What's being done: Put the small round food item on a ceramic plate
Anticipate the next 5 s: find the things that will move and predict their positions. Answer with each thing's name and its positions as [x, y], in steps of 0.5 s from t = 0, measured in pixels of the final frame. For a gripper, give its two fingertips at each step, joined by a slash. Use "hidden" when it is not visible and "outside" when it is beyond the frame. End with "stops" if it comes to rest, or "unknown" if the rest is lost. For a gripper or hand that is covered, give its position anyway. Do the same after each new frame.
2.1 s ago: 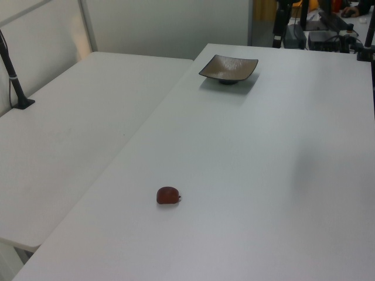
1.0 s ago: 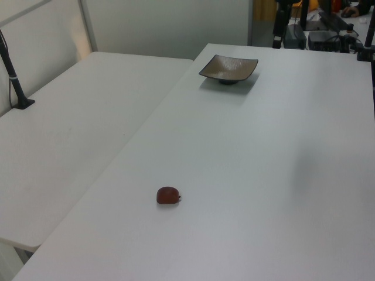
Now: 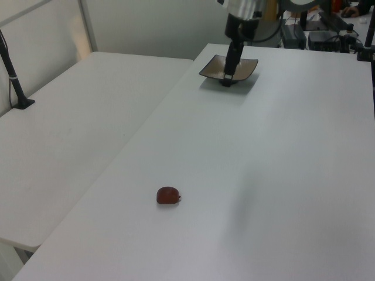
small round dark red food item: [168, 196] [168, 196] [168, 196] [168, 196] [168, 196] [168, 196] [168, 195] [163, 189] [168, 139] [202, 74] [235, 47]
gripper: [231, 73]/[226, 86] [204, 94]/[198, 107] [186, 124]/[179, 139] [177, 154]/[170, 172] [172, 173]/[165, 191] [169, 182]/[163, 202] [167, 193]/[163, 206] [162, 194]/[160, 199] [161, 145]/[158, 150] [200, 74]/[197, 78] [235, 49]/[231, 53]

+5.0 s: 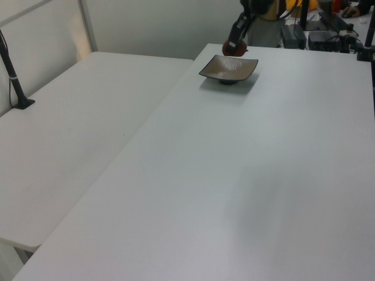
small round dark red food item: [234, 48] [250, 37] [251, 33] [243, 35] [229, 52] [225, 65] [225, 71] stops
gripper: [233, 50]/[230, 53] [248, 39]/[246, 42] [252, 34]/[250, 37] [241, 36]/[239, 39] [228, 51]/[226, 55] [225, 65]/[223, 68] [229, 65]/[222, 74] [224, 47]/[217, 58] [248, 20]/[240, 28] [284, 8]/[274, 14] [303, 14]/[295, 22]

